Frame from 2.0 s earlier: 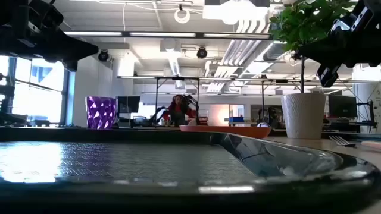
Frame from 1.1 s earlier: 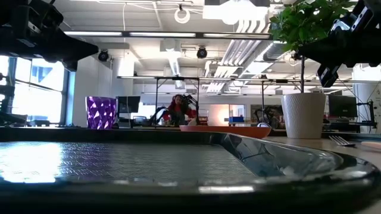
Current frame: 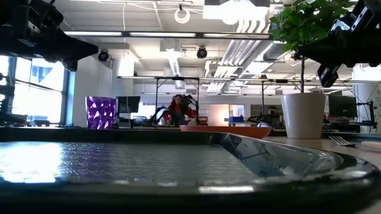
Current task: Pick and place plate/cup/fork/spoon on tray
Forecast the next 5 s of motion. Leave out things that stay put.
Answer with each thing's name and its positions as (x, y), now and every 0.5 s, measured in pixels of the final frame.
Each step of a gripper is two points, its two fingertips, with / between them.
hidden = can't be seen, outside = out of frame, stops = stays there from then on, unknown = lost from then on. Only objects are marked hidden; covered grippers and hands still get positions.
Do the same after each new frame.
robot's left gripper: (98, 48)/(98, 48) (99, 38)/(99, 38) (96, 12)/(96, 12) (102, 31)/(101, 31) (102, 38)/(102, 36) (112, 56)/(113, 52) (154, 62)/(157, 60) (189, 92)/(193, 91) (193, 116)/(199, 116) (197, 121)/(204, 121) (192, 125)/(198, 124)
robot's right gripper: (299, 50)/(299, 50) (299, 51)/(299, 51) (299, 51)/(299, 51) (296, 52)/(296, 52) (294, 43)/(294, 43) (295, 35)/(295, 35) (287, 34)/(286, 42) (278, 64)/(282, 76) (275, 67)/(279, 78) stops

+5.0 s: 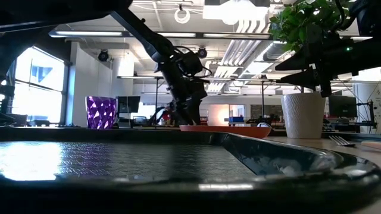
orange plate: (226, 131) (226, 131) (216, 131) (209, 119) (206, 89) (129, 75) (67, 105) (60, 137) (63, 139) stops
robot's left gripper: (192, 125)/(198, 124) (187, 128)/(191, 128) (190, 128)/(191, 128) (193, 122)/(193, 122) (187, 72)/(187, 72) (136, 55)/(136, 55) (82, 98)/(82, 98) (71, 120)/(71, 120) (81, 125)/(81, 125) (102, 110)/(100, 110) (118, 64)/(118, 64)
robot's right gripper: (275, 68)/(280, 79) (275, 68)/(279, 79) (275, 70)/(279, 81) (275, 71)/(279, 82) (275, 71)/(279, 82) (276, 73)/(280, 84) (275, 67)/(279, 78) (275, 65)/(279, 77) (275, 59)/(279, 72) (270, 50)/(273, 61) (225, 49)/(231, 54)

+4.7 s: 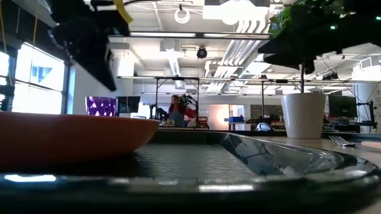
purple faceted cup: (101, 113) (101, 113) (101, 113) (101, 113) (101, 113) (101, 113) (101, 113) (101, 113) (101, 113) (101, 109) (100, 86)
robot's left gripper: (117, 90)/(116, 90) (114, 52)/(114, 52) (112, 50)/(114, 50) (119, 66)/(122, 66) (112, 88)/(114, 89) (109, 87)/(111, 88) (110, 95)/(114, 96) (104, 96)/(109, 97) (101, 100)/(106, 100) (98, 111)/(100, 111) (99, 86)/(100, 86)
robot's right gripper: (256, 51)/(261, 60) (209, 43)/(216, 46) (173, 70)/(175, 70) (164, 68)/(164, 68) (166, 73)/(166, 73) (171, 79)/(171, 79) (169, 79)/(169, 79) (171, 82)/(171, 82) (171, 82)/(171, 82) (174, 84)/(174, 84) (178, 85)/(178, 85)

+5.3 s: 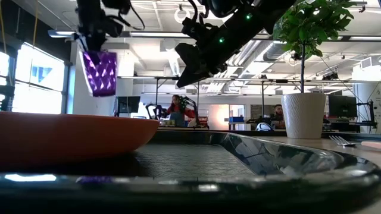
purple faceted cup: (100, 73) (61, 82) (23, 91) (20, 104) stops
robot's left gripper: (95, 65)/(96, 65) (68, 70)/(68, 70) (24, 83)/(24, 83) (17, 99)/(17, 99) (26, 100)/(25, 99) (73, 67)/(74, 66) (153, 34)/(155, 32) (162, 30)/(164, 27) (162, 26)/(162, 24) (179, 35)/(179, 32) (222, 43)/(224, 37)
robot's right gripper: (178, 84)/(178, 84) (183, 86)/(183, 86) (182, 85)/(182, 85) (182, 85)/(182, 85) (179, 87)/(180, 87) (180, 93)/(186, 93) (190, 98)/(193, 96) (230, 69)/(234, 70) (286, 77)/(291, 78) (342, 80)/(349, 80) outside

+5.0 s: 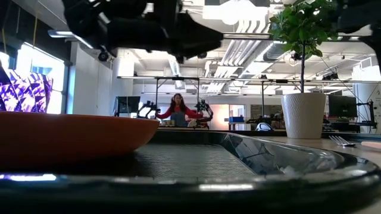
robot's left gripper: (222, 43)/(224, 37) (279, 62)/(286, 54) (315, 86)/(327, 77) (341, 96)/(356, 86) outside outside outside outside outside outside outside

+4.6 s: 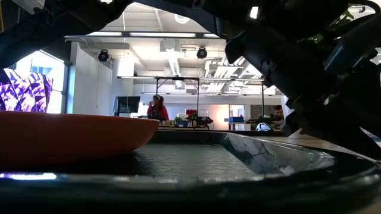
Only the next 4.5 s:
orange plate: (64, 140) (64, 140) (64, 140) (64, 140) (64, 140) (63, 140) (61, 139) (59, 139) (52, 137) (49, 136)
spoon with yellow handle: hidden hidden (354, 134) (272, 104) (228, 79) (207, 82) (172, 112) (138, 141) (140, 155) (156, 156)
robot's left gripper: outside outside (362, 147)/(362, 147) (230, 74)/(230, 73) (196, 76)/(196, 76) (200, 94)/(200, 94) (181, 114)/(181, 114) (163, 132)/(163, 132) (153, 131)/(153, 131) (172, 138)/(170, 137)

